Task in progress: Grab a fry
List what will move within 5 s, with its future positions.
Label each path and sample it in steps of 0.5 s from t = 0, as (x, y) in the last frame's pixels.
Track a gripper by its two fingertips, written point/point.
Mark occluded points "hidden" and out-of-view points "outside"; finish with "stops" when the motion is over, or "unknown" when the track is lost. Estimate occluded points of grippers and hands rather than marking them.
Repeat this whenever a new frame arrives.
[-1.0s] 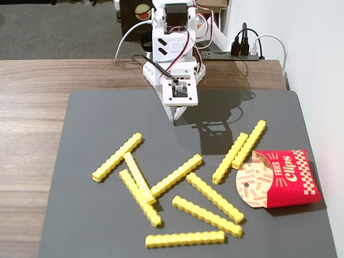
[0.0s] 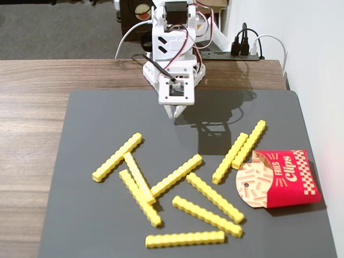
yellow crinkle fry: (117, 157) (117, 157) (117, 157) (117, 157) (117, 157) (117, 157) (117, 156) (116, 135) (128, 123) (148, 116) (160, 112)
gripper: (173, 117)/(173, 117) (157, 110)/(157, 110) (137, 117)/(137, 117) (133, 126)/(145, 132) (127, 136)/(144, 143) (127, 145)/(142, 152) (129, 145)/(132, 146) (126, 124)/(130, 125) (131, 110)/(136, 110) (159, 101)/(163, 101) unknown

